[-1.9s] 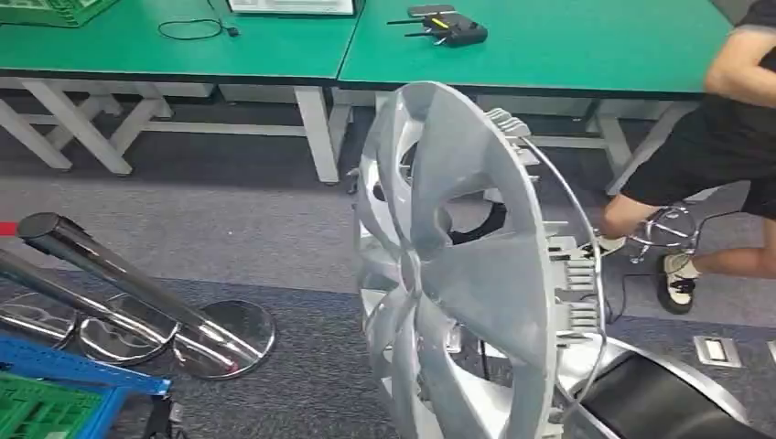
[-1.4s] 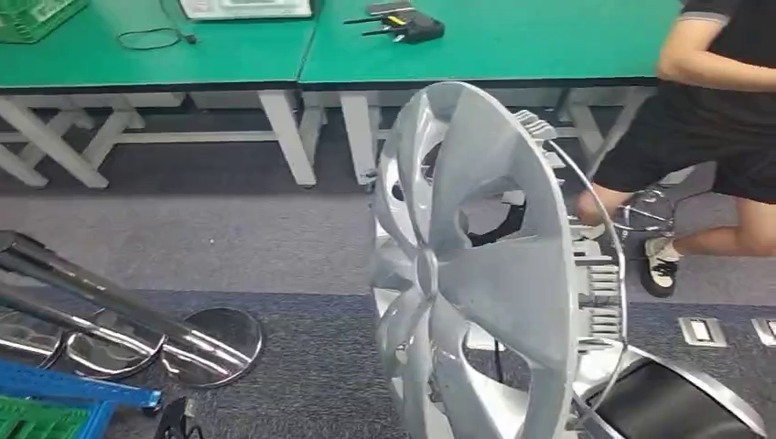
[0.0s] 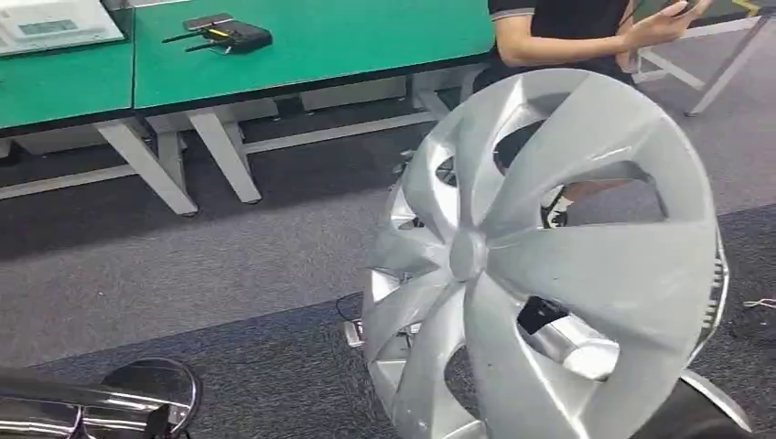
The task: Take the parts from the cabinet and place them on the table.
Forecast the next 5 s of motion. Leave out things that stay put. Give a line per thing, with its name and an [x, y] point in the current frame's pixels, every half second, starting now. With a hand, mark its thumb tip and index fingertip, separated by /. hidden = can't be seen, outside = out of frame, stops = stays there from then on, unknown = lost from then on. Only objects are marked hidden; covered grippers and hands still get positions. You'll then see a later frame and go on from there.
silver hubcap: [535, 269] [563, 265] [580, 264] [586, 265] [591, 266] [590, 267] [596, 268] [599, 267] [603, 267] [617, 268] [617, 269]
white mirror cover: hidden hidden hidden hidden hidden hidden hidden hidden hidden [598, 58] [525, 48]
right robot hand: [434, 182]/[403, 170] [462, 178]/[434, 164] [485, 176]/[459, 162] [493, 173]/[465, 160] [492, 171]/[464, 157] [492, 173]/[465, 160] [495, 173]/[467, 161] [504, 173]/[476, 160] [512, 173]/[485, 159] [529, 175]/[501, 161] [525, 174]/[497, 161]
human hand (person in black) on the left: [683, 4]/[700, 7] [607, 1]/[625, 5] [546, 0]/[565, 3] [478, 0]/[496, 1] [395, 1]/[412, 0] [331, 5]/[350, 2] [244, 11]/[265, 4] [185, 19]/[207, 8] [126, 26]/[148, 12] [55, 39]/[76, 21] outside

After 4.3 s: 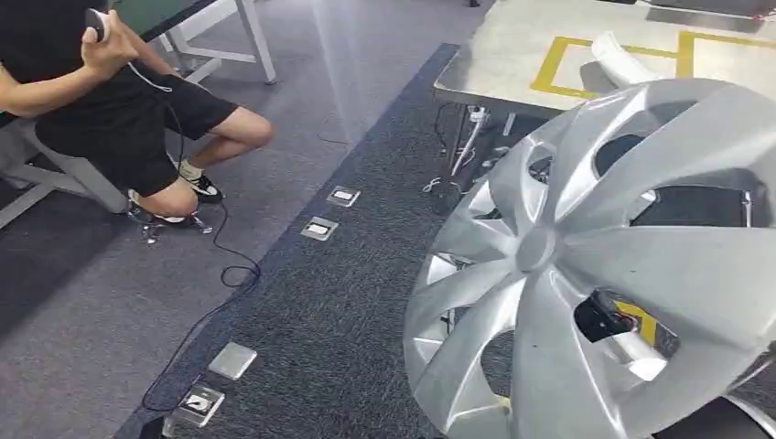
silver hubcap: [605, 267] [625, 269] [607, 270] [594, 275] [567, 274] [571, 276] [550, 277] [529, 279] [515, 281] [507, 280] [507, 284]
white mirror cover: [623, 64] [557, 50] [485, 45] [437, 41] [370, 43] [342, 44] [327, 43] [312, 42] [309, 42] [310, 42] [312, 48]
right robot hand: [518, 173]/[491, 159] [535, 175]/[507, 162] [518, 175]/[490, 161] [525, 180]/[495, 167] [504, 183]/[473, 169] [512, 186]/[482, 173] [497, 190]/[468, 177] [483, 194]/[455, 181] [480, 196]/[451, 182] [480, 195]/[453, 181] [487, 197]/[462, 182]
human hand (person in black) on the left: [91, 30]/[113, 15] [18, 47]/[40, 28] outside outside outside outside outside outside outside outside outside

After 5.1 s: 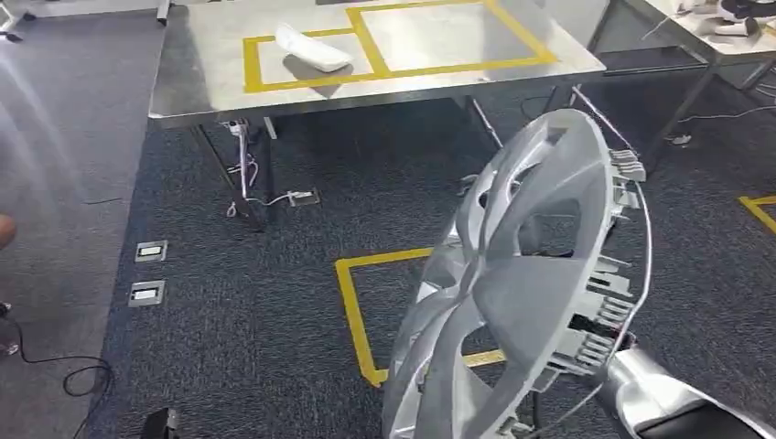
silver hubcap: [507, 285] [527, 291] [519, 289] [535, 292] [521, 290] [538, 296] [515, 290] [538, 298] [521, 292] [545, 293] [533, 296]
white mirror cover: [313, 50] [280, 51] [250, 68] [241, 81] [241, 98] [242, 118] [244, 122] [255, 131] [255, 137] [240, 149] [235, 161]
right robot hand: [489, 198]/[464, 182] [497, 203]/[474, 184] [483, 198]/[457, 178] [500, 201]/[474, 181] [492, 198]/[468, 180] [504, 203]/[479, 182] [489, 198]/[463, 179] [512, 204]/[486, 186] [502, 201]/[477, 186] [513, 200]/[488, 187] [509, 203]/[484, 187]

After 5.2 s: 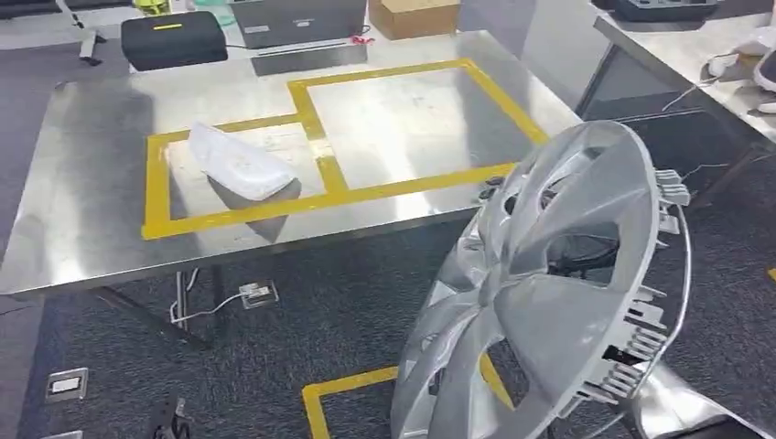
silver hubcap: [530, 297] [542, 297] [547, 295] [545, 293] [521, 290] [529, 293] [538, 295] [549, 291] [536, 288] [503, 278] [411, 240]
white mirror cover: [240, 165] [204, 178] [195, 191] [187, 204] [185, 216] [186, 230] [187, 245] [158, 263] [165, 267] stops
right robot hand: [509, 204]/[484, 188] [507, 203]/[480, 186] [512, 203]/[486, 186] [514, 202]/[487, 185] [505, 198]/[479, 182] [512, 200]/[486, 184] [519, 202]/[493, 186] [518, 198]/[490, 182] [514, 199]/[488, 183] [502, 212]/[487, 179] [469, 177]/[470, 139]

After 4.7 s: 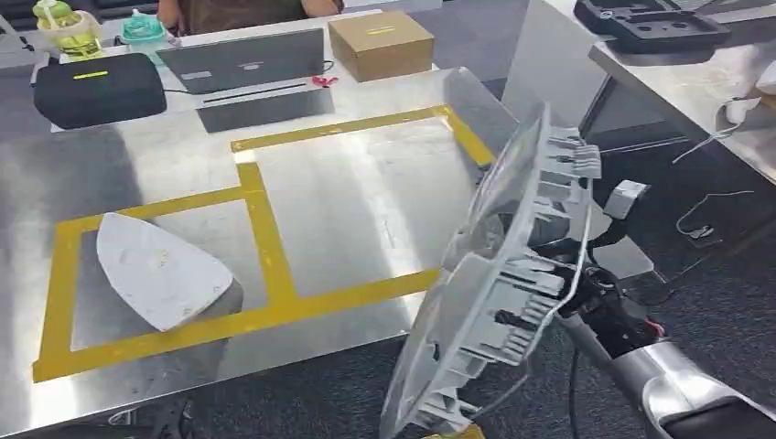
silver hubcap: [485, 272] [361, 219] [328, 214] [331, 202] [356, 184] [382, 167] [397, 166] [410, 168] [417, 171] [401, 179] [400, 200]
right robot hand: [495, 221]/[487, 176] [451, 148]/[458, 114] [422, 143]/[430, 113] [418, 133]/[426, 106] [429, 121]/[439, 94] [440, 109]/[452, 82] [450, 107]/[460, 80] [459, 107]/[467, 79] [463, 108]/[470, 80] [446, 115]/[456, 86] [435, 123]/[453, 81]

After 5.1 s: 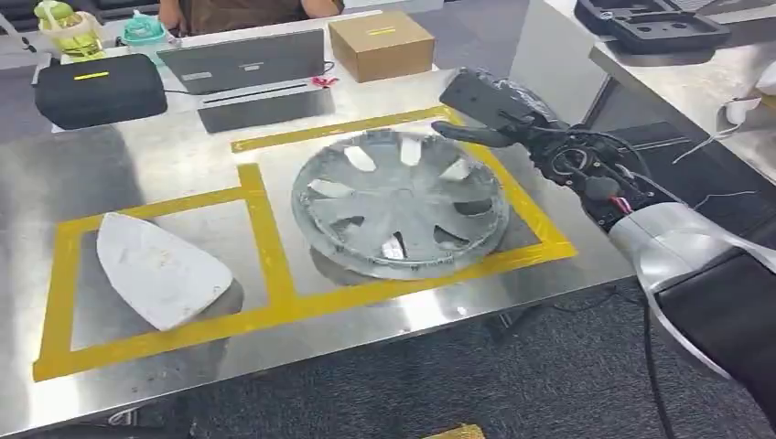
silver hubcap: [400, 205] [406, 217] [411, 227] stops
right robot hand: [433, 125]/[453, 80] [450, 117]/[458, 78] [467, 108]/[462, 71] [484, 94]/[470, 43] [522, 101]/[492, 27] [646, 195]/[570, 58] [770, 289]/[649, 89] [774, 331]/[710, 110] [774, 349]/[727, 117] stops

